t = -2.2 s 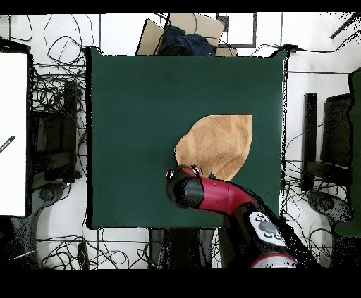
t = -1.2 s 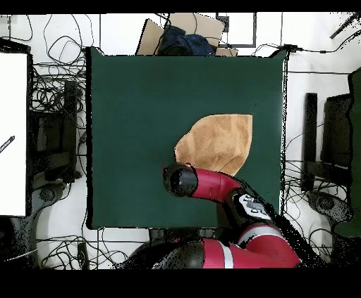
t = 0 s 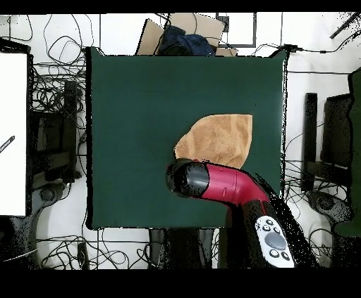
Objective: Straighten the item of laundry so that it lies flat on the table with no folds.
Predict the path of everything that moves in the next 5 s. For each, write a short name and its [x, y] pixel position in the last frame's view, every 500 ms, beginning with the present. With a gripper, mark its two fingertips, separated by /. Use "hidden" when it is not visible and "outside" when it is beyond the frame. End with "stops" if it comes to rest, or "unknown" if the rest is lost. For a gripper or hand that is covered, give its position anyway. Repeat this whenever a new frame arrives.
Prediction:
gripper: [181, 168]/[192, 166] [179, 163]/[191, 161] [179, 160]/[191, 158] [181, 152]/[193, 150] [180, 149]/[192, 146] [177, 151]/[188, 148] [175, 155]/[186, 152] [174, 157]/[184, 155] [172, 160]/[183, 158] stops

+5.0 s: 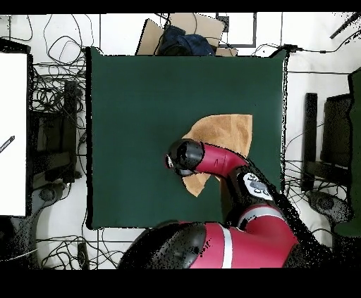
gripper: [173, 162]/[183, 160] [174, 162]/[184, 160] [175, 162]/[184, 160] [180, 160]/[180, 160] [180, 160]/[180, 160] [178, 156]/[188, 154] [178, 149]/[188, 147] [177, 142]/[187, 140] [175, 138]/[185, 136] [175, 135]/[185, 133] [176, 133]/[178, 132]

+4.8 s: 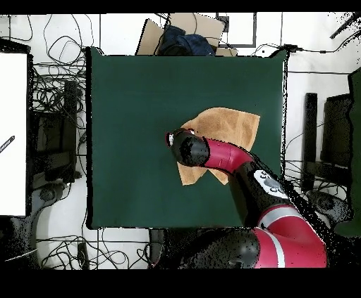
gripper: [175, 133]/[181, 132] [172, 134]/[182, 132] [178, 133]/[178, 133] [178, 133]/[178, 133] [173, 136]/[183, 134] [175, 136]/[185, 134] [175, 136]/[185, 134] [174, 138]/[184, 136] [176, 140]/[186, 138] [176, 140]/[185, 138] [180, 138]/[180, 138]

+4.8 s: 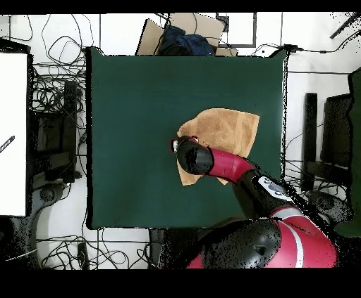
tan towel: [216, 143] [216, 143] [215, 145] [211, 145] [207, 145] stops
gripper: [179, 139]/[182, 138] [180, 138]/[180, 138] [181, 142]/[181, 142] [179, 142]/[179, 142] [171, 141]/[179, 140] [162, 142]/[173, 140] [160, 146]/[171, 143] [161, 153]/[173, 150] [175, 160]/[186, 157] [187, 165]/[199, 163] [203, 169]/[215, 167]

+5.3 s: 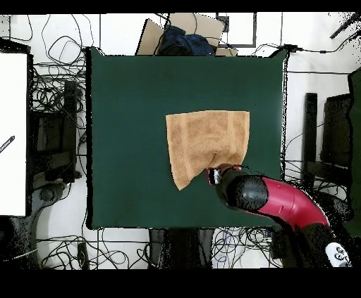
gripper: [215, 169]/[226, 168] [221, 164]/[233, 162] [217, 165]/[227, 164] [215, 167]/[226, 165] [222, 163]/[233, 162] [231, 155]/[242, 153] [234, 154]/[245, 152] [224, 160]/[234, 159] [216, 167]/[225, 165] stops

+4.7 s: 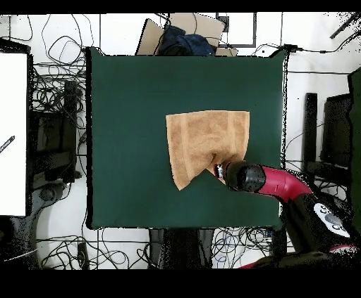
tan towel: [206, 145] [206, 145] [206, 145] [206, 145] [206, 145] [206, 145] [206, 146] [207, 150] [209, 154] [212, 158] [214, 158]
gripper: [217, 167]/[226, 165] [217, 167]/[226, 165] [216, 167]/[225, 164] [216, 167]/[225, 164] [217, 167]/[225, 165] [222, 166]/[222, 166] [221, 169]/[221, 169] [223, 174]/[223, 174] [231, 184]/[231, 184] [241, 184]/[241, 184] [238, 179]/[248, 177]

